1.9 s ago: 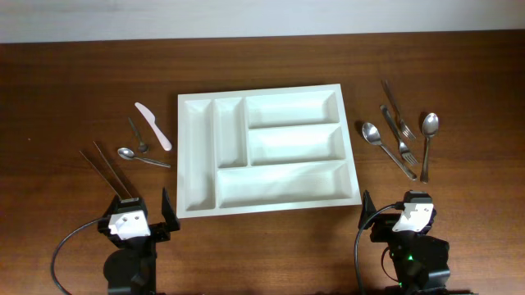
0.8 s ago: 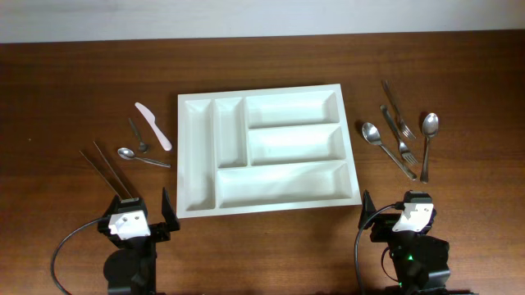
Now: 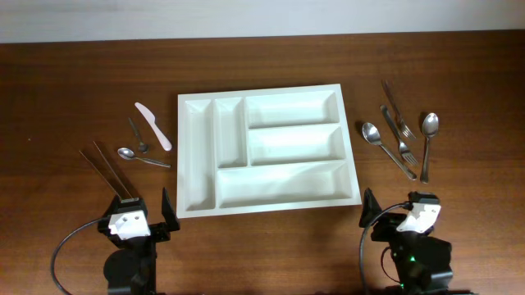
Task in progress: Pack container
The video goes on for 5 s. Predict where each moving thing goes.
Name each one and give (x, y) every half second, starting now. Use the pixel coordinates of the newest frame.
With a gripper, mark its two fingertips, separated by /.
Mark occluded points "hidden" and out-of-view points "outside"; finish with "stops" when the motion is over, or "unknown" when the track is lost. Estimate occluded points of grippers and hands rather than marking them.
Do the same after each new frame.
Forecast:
robot's right gripper: (368, 190)/(407, 194) (401, 170)/(451, 181) (395, 134)/(443, 146) (386, 144)/(422, 148) (379, 141)/(409, 140) (376, 144)/(401, 139) (358, 150)/(379, 141) (351, 149)/(374, 140) (355, 148)/(379, 140) (355, 143)/(379, 136) (361, 148)/(385, 141)

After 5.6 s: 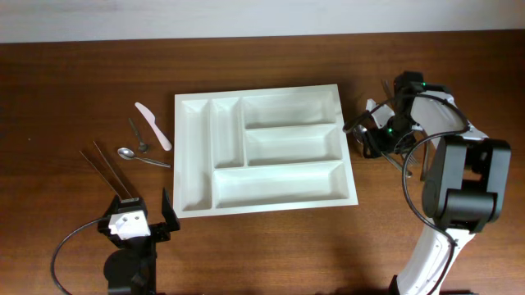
large metal spoon: (380, 150) (380, 150) (381, 147) (381, 143) (380, 109) (319, 99) (295, 100) (288, 106) (283, 113) stops
robot's right gripper: (366, 157)/(384, 152) (376, 153)/(384, 151) (380, 146)/(380, 146) (380, 142)/(380, 142) (384, 109)/(384, 109) (316, 101)/(316, 100) (290, 97)/(290, 96) (282, 99)/(286, 73) (321, 89)/(351, 75) (404, 110)/(437, 115) (425, 136)/(459, 145)

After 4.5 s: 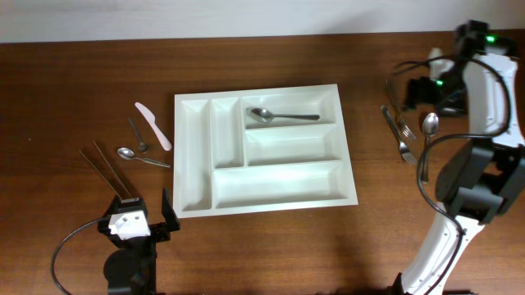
large metal spoon: (427, 144) (427, 144) (427, 144) (427, 144) (428, 145) (429, 146) (435, 136) (449, 109) (406, 62) (334, 60) (290, 82)
robot's right gripper: (404, 110)/(437, 115) (425, 136)/(459, 145) (417, 141)/(446, 148) (418, 141)/(441, 146) (422, 148)/(432, 150) (429, 149)/(429, 149) (438, 145)/(438, 146) (452, 110)/(452, 110) (401, 56)/(401, 56) (329, 60)/(329, 60) (284, 86)/(284, 86)

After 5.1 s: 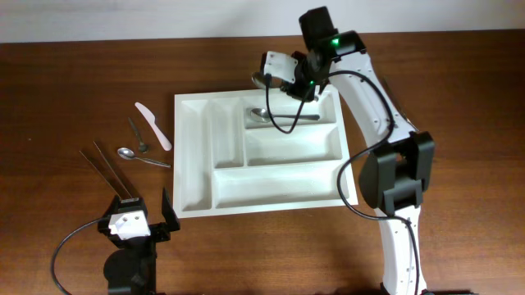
large metal spoon: (285, 86) (289, 118) (290, 122) stops
metal fork: (400, 107) (400, 107) hidden (400, 107) (400, 107) (400, 107) (404, 107) (409, 107) (403, 100) (354, 68) (294, 101)
robot's right gripper: (282, 91)/(282, 91) (278, 104)/(280, 92) (289, 74)/(306, 60) (385, 84)/(410, 81) (380, 111)/(400, 110) (401, 110)/(419, 110) (404, 111)/(416, 111) (406, 121)/(406, 121) (407, 113)/(407, 113) (353, 84)/(353, 84) (313, 115)/(313, 115)

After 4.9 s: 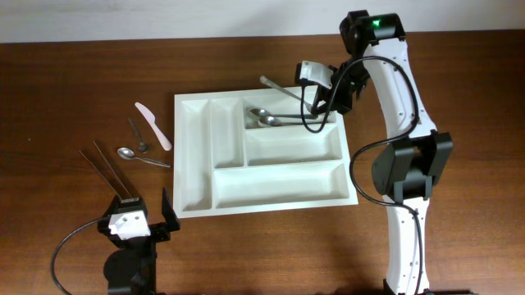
metal fork: (294, 97) (294, 127) (294, 127) (293, 139) (292, 152) (293, 147) stops
robot's right gripper: (313, 113)/(313, 113) (313, 142)/(313, 142) (311, 141)/(311, 141) (310, 151)/(310, 151) (309, 157)/(308, 139) (312, 110)/(321, 100) (347, 93)/(365, 86) (396, 122)/(415, 122) (390, 136)/(407, 136) (391, 138)/(403, 137) (396, 140)/(397, 139)

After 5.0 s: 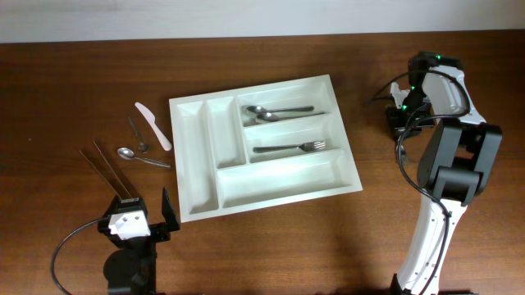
metal fork: (397, 136) (398, 108) (357, 120) (317, 133) (298, 140) (291, 137) stops
robot's right gripper: (396, 140)/(397, 139) (397, 114)/(397, 114) (344, 101)/(345, 101) (300, 127)/(299, 127) (301, 143)/(295, 126) (293, 118)/(290, 84) (327, 57)/(359, 39) (369, 45)/(407, 46) (392, 52)/(431, 56) stops

